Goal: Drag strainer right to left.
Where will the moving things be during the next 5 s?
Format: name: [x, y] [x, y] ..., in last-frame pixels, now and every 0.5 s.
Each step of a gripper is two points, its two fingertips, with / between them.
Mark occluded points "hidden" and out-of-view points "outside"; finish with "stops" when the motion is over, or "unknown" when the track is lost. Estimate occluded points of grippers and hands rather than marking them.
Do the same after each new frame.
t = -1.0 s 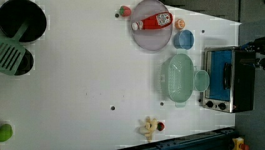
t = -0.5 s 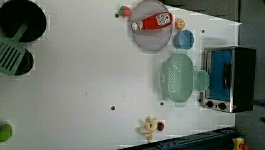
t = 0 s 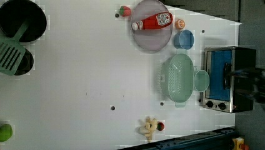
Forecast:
green oval strainer: [178, 78] [178, 78] [178, 78] [176, 78] [172, 77] [166, 79] [151, 80] [140, 82] [126, 79] [111, 79] [100, 78]
black robot gripper: [226, 74]/[235, 94] [183, 77]/[187, 94] [172, 72]/[174, 89] [167, 74]/[168, 92] [164, 74]/[164, 92] [157, 74]/[156, 93] [139, 75]/[138, 95] [128, 75]/[125, 95] [113, 71]/[111, 92] [95, 73]/[94, 95] [88, 75]/[89, 97]

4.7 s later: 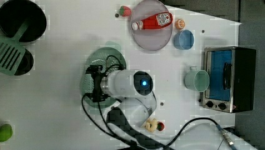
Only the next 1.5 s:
green oval strainer: [103, 77] [98, 79] [96, 80] [96, 80]
black robot gripper: [86, 72]/[85, 94] [90, 78]/[93, 100] [122, 70]/[130, 93] [217, 57]/[221, 79]

